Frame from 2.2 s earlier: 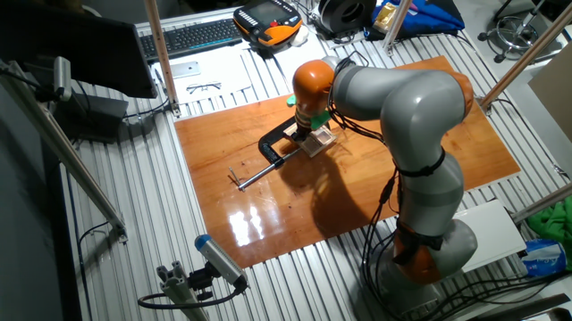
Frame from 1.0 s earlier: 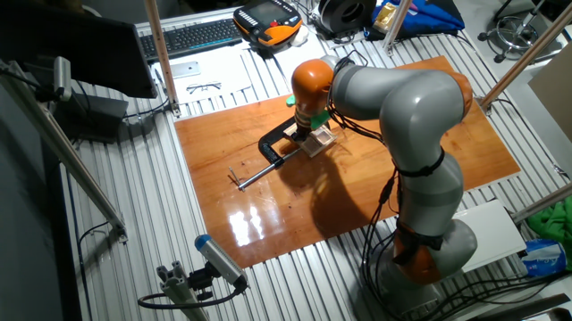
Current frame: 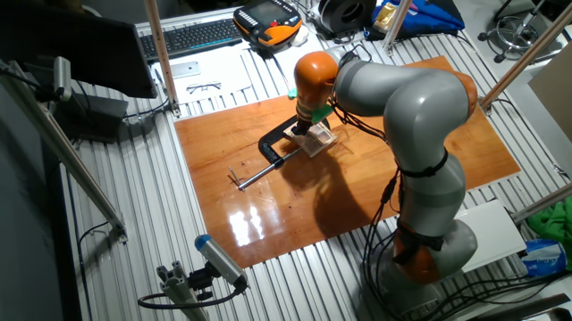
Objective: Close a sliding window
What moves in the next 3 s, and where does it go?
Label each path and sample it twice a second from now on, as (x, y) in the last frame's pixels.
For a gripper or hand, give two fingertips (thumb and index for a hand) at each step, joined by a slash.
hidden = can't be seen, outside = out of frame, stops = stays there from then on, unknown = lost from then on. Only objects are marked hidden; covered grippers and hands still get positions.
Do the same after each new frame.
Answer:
human hand: outside outside outside (213, 9)/(206, 12) (216, 11)/(211, 16) (220, 14)/(216, 22) (223, 17)/(221, 27)
gripper: (302, 133)/(302, 133) (305, 128)/(305, 128) (312, 122)/(312, 122) (319, 115)/(319, 115) (325, 111)/(325, 111) stops

